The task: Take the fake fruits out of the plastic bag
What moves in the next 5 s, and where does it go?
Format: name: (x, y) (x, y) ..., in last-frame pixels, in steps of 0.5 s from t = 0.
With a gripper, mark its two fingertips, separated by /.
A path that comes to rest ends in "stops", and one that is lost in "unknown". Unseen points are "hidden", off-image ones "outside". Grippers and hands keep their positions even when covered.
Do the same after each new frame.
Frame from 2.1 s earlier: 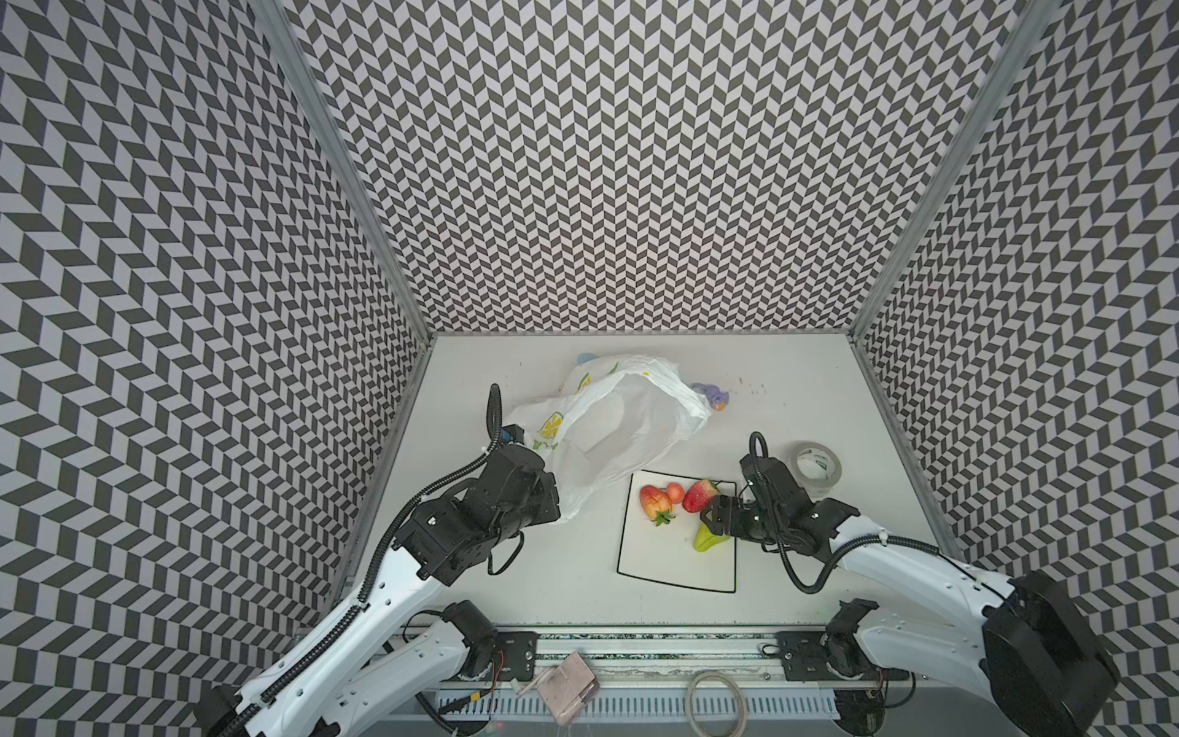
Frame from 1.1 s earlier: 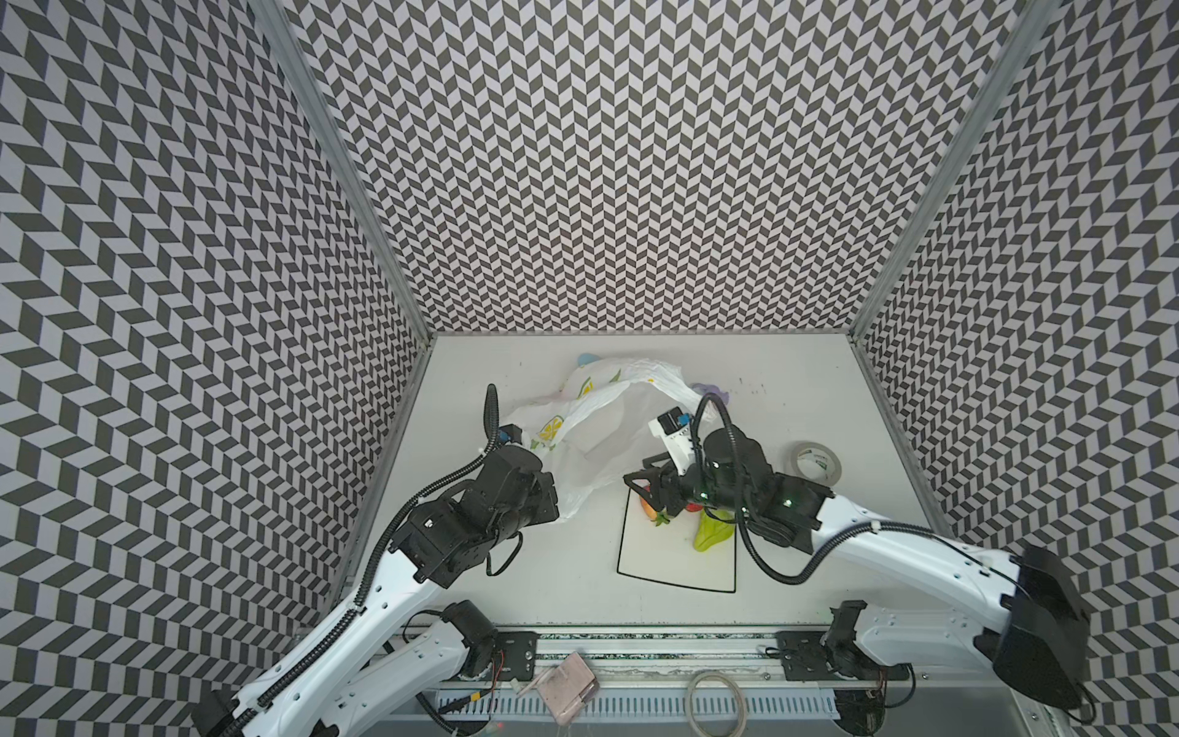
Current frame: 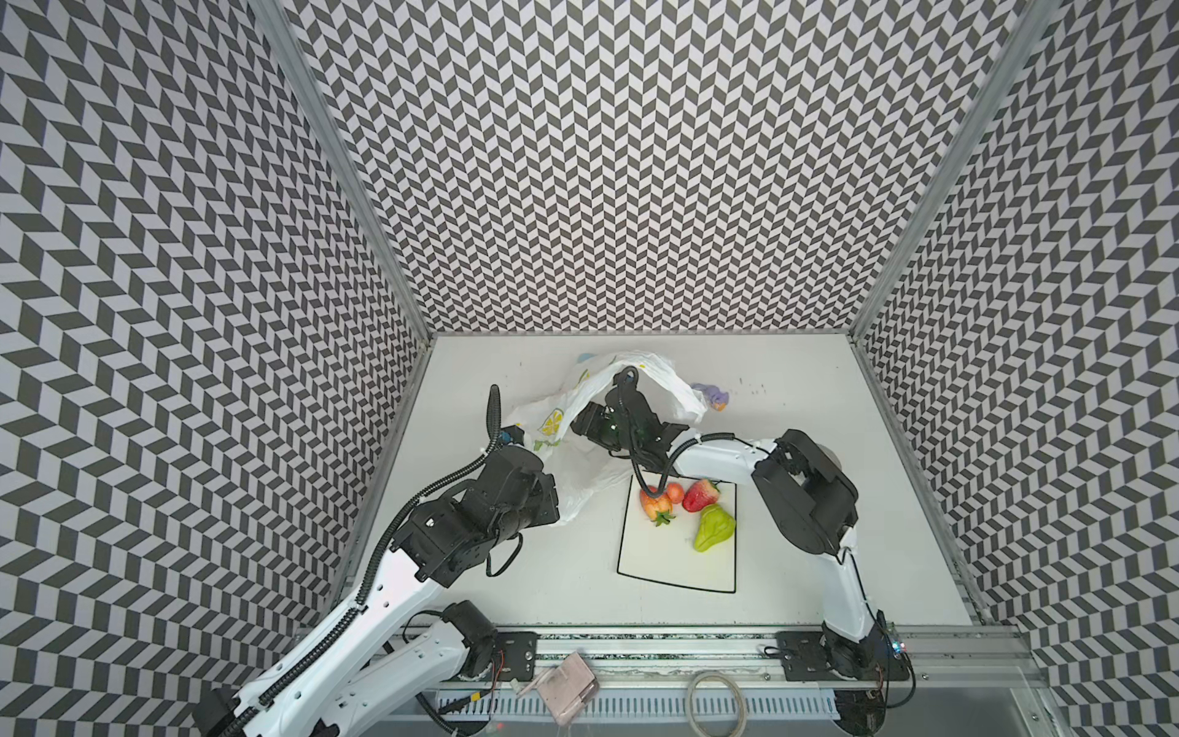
red fake strawberry: hidden hidden hidden hidden hidden (601, 429) (645, 471) (656, 518) (646, 526) stops
robot's right gripper: (565, 414)/(585, 425) (558, 406)/(579, 418) (557, 402)/(579, 414) (557, 400)/(573, 410) (562, 409)/(576, 417) (580, 421)/(594, 425) (633, 471)/(646, 466) (653, 541)/(667, 524) (633, 535)/(648, 521) (623, 532)/(644, 514) (629, 512)/(647, 492)

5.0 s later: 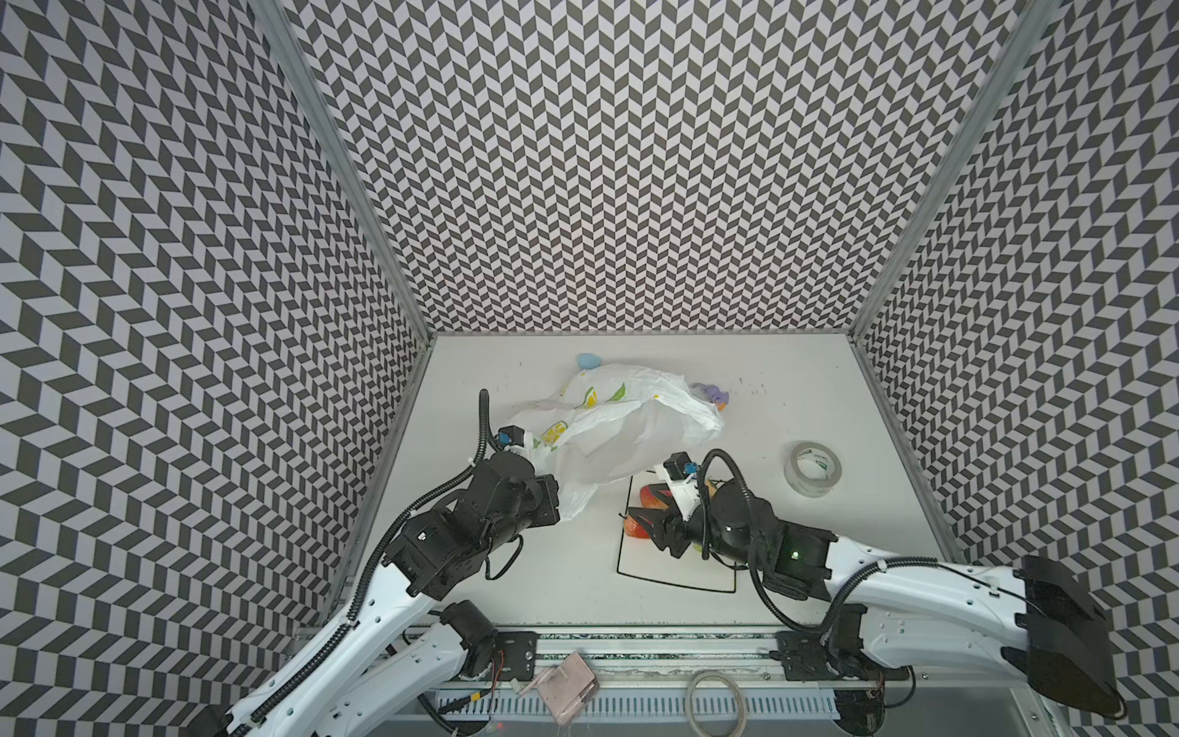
red-yellow fake strawberry with green leaves: hidden hidden hidden hidden hidden hidden hidden hidden hidden (624, 430) (665, 473)
robot's right gripper: (629, 512)/(647, 492) (614, 465)/(621, 465) (589, 450)/(593, 455) (551, 429)/(566, 441) (539, 418)/(554, 439) (538, 402)/(547, 429) (540, 397)/(544, 416) (553, 411)/(559, 425) (574, 430)/(585, 439) (607, 441)/(619, 441) (662, 502)/(676, 496)

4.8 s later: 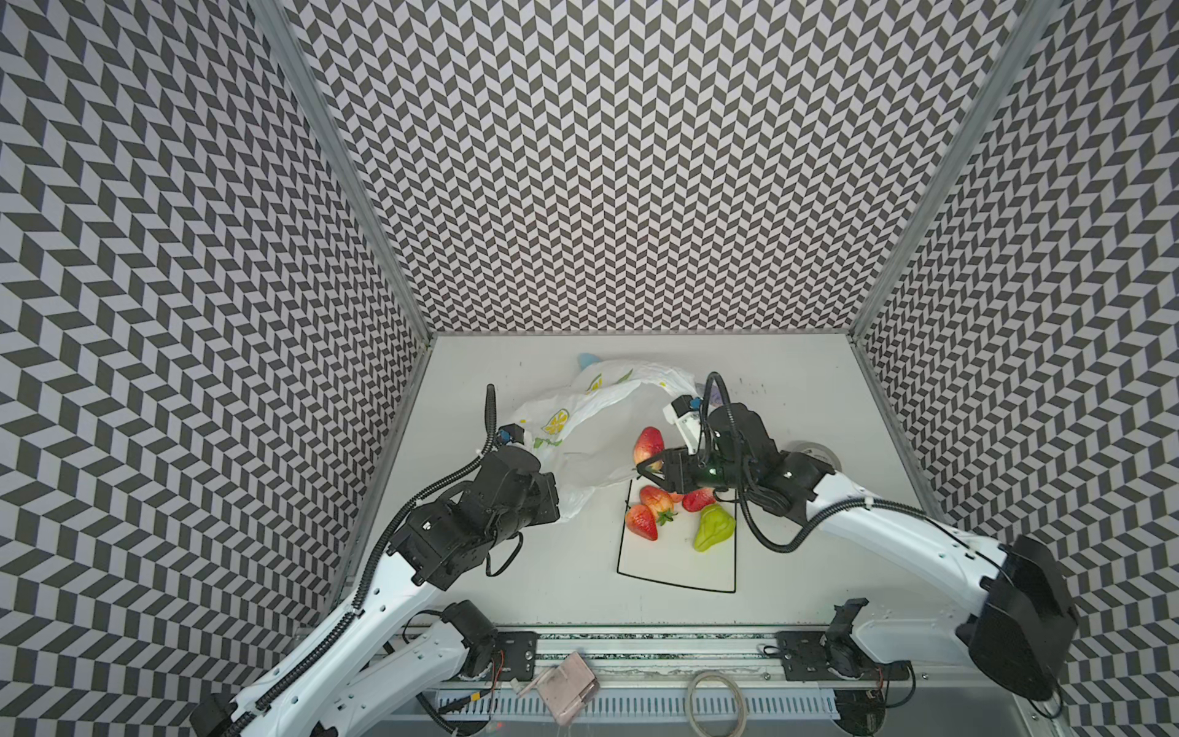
red-yellow fake strawberry with green leaves: (648, 448) (689, 510) (682, 527) stops
robot's left gripper: (552, 487)/(554, 487) (554, 486)/(555, 486) (553, 487)/(554, 486) (551, 489)/(552, 489) (551, 491)/(552, 491) (551, 491)/(552, 490) (551, 492)/(552, 492) (554, 495)/(555, 495) (556, 494)/(557, 494) (569, 481)/(570, 481) (576, 474)/(577, 474)
robot's right gripper: (638, 470)/(651, 467) (680, 540)/(696, 534) (676, 557)/(692, 548) (669, 560)/(693, 547) (669, 533)/(689, 517) (606, 471)/(623, 465) (562, 442)/(580, 447) (540, 423)/(556, 439) (530, 410)/(543, 431) (515, 414)/(527, 433) (525, 417)/(530, 426)

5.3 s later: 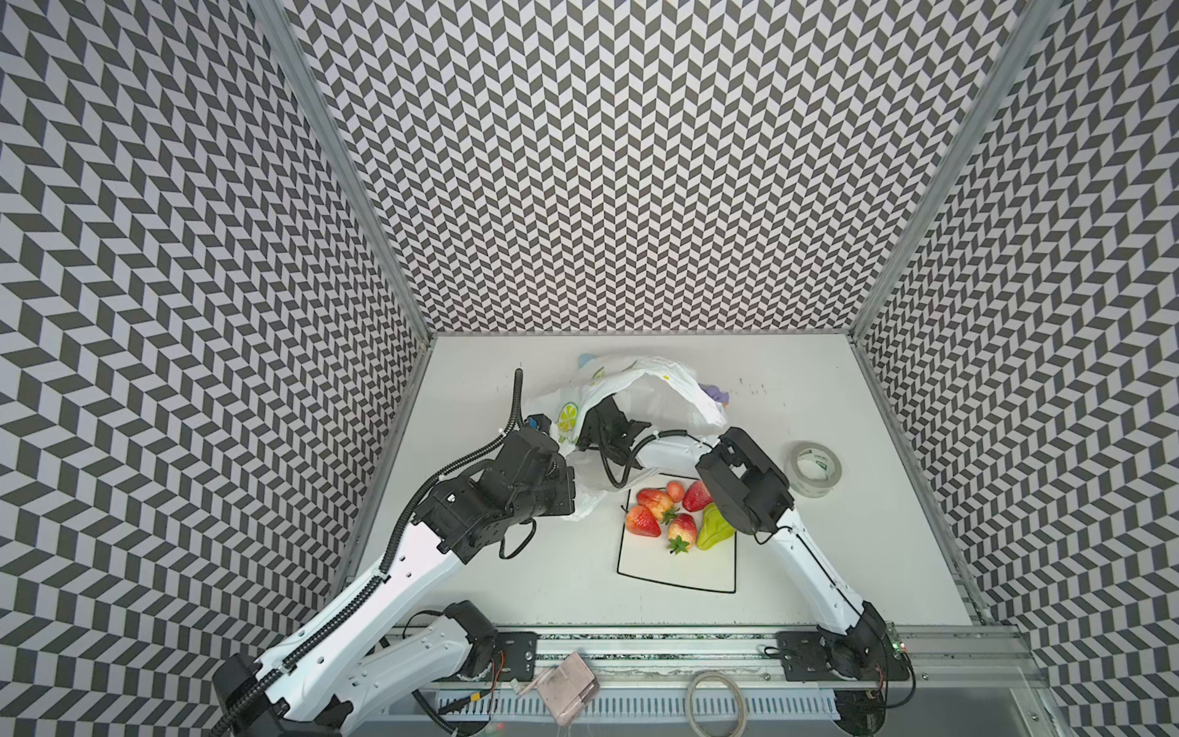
white plastic bag with lemon print: (619, 426) (613, 429) (613, 427) (613, 432) (610, 434) (607, 436) (611, 428) (628, 405) (631, 400) (632, 407) (636, 410)
small fake peach: hidden hidden (613, 440) (652, 501) hidden hidden hidden (656, 547) stops
robot's left gripper: (570, 484)/(572, 483) (561, 486)/(562, 486) (552, 495)/(553, 495) (552, 495)/(553, 495) (542, 494)/(544, 494) (522, 494)/(524, 494) (541, 481)/(542, 480) (572, 447)/(573, 446) (531, 463)/(566, 443) (446, 421)/(492, 389) (437, 452)/(484, 433)
robot's right gripper: (548, 413)/(554, 422) (575, 413)/(582, 421) (603, 439)/(612, 443) (644, 498)/(655, 493) (651, 559)/(662, 549) (643, 568)/(665, 550) (654, 530)/(681, 510) (740, 435)/(772, 441) (778, 433)/(808, 449) (810, 433)/(841, 454) (799, 424)/(837, 435)

